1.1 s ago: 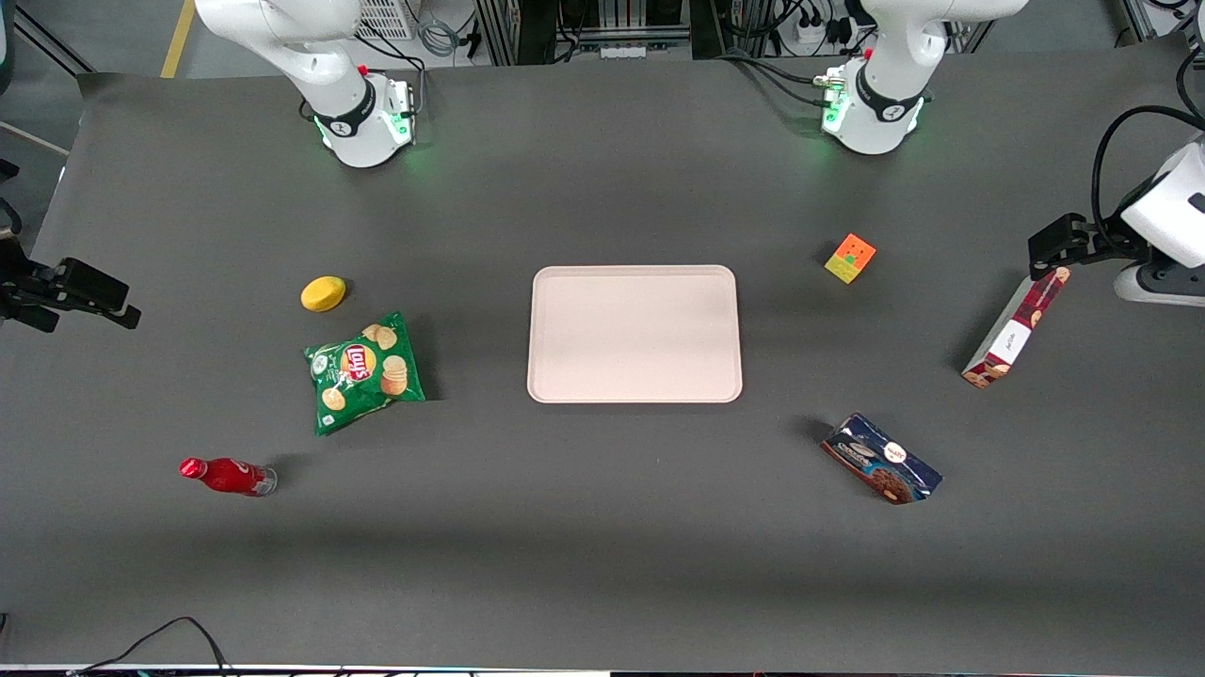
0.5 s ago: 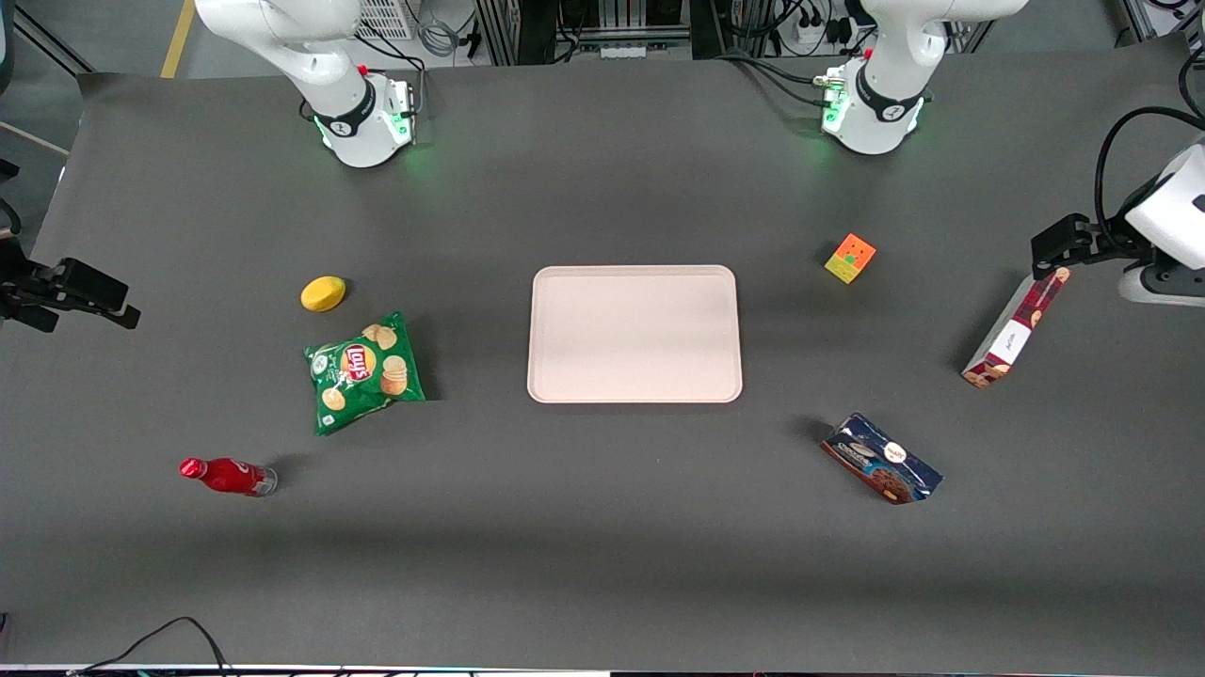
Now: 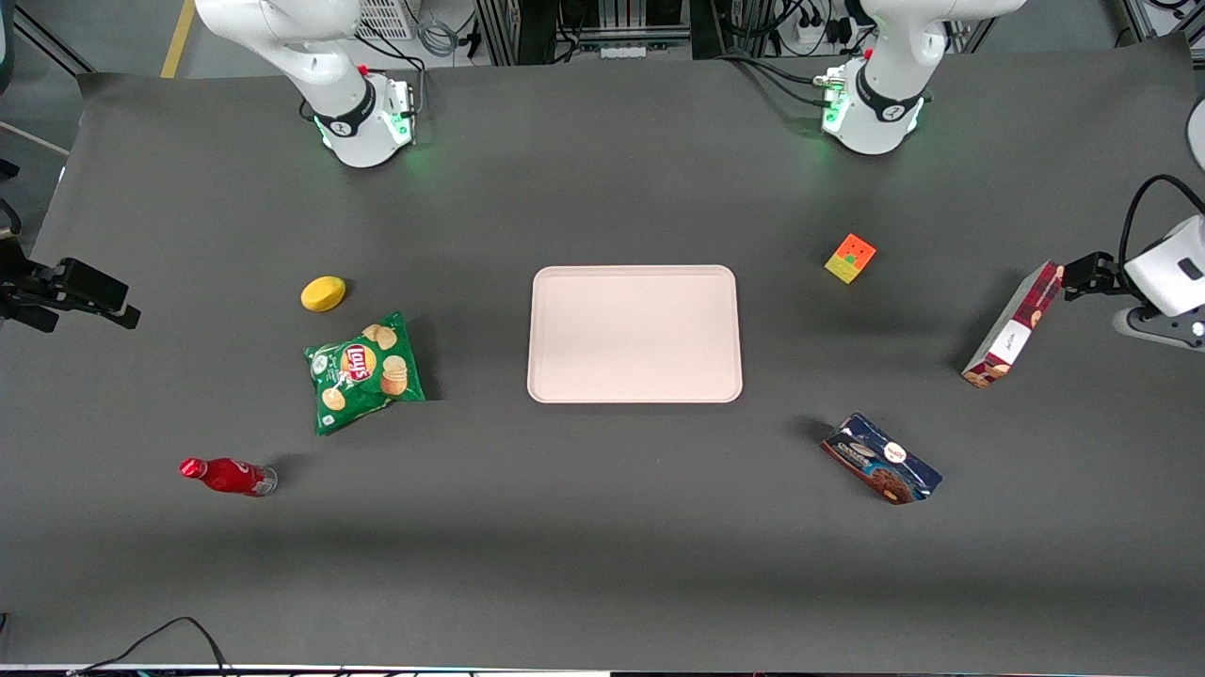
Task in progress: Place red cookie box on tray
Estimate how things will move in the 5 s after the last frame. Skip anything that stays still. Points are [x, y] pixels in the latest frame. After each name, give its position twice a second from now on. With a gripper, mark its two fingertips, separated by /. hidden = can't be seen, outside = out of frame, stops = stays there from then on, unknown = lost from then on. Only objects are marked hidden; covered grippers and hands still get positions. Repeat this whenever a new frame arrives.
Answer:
red cookie box: [1015, 327] [1015, 327] [1015, 327] [1015, 327] [1015, 327] [1024, 329] [993, 328] [932, 323] [786, 323] [721, 330] [710, 325]
gripper: [1071, 293]/[1149, 309] [1045, 281]/[1101, 306] [1011, 289]/[1060, 318] [1001, 305]/[1047, 333] [1002, 313]/[1029, 329] [1014, 320]/[1027, 327] [1030, 321]/[1044, 327] [914, 320]/[930, 322] [755, 324]/[770, 323] [696, 326]/[710, 325] [700, 324]/[713, 323]

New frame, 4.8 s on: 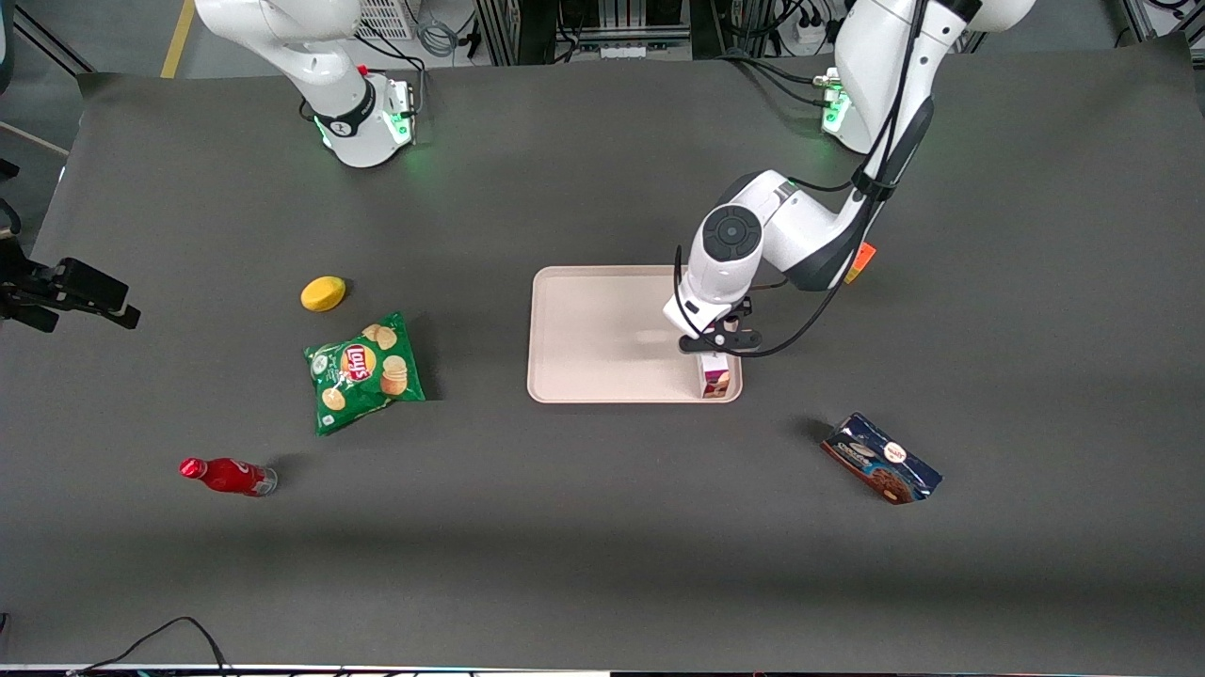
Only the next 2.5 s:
gripper: [699, 325]/[712, 324] [699, 323]/[716, 322] [692, 334]/[742, 329] [807, 348]/[868, 345] [980, 313]/[1051, 308] [1032, 260]/[1111, 257]

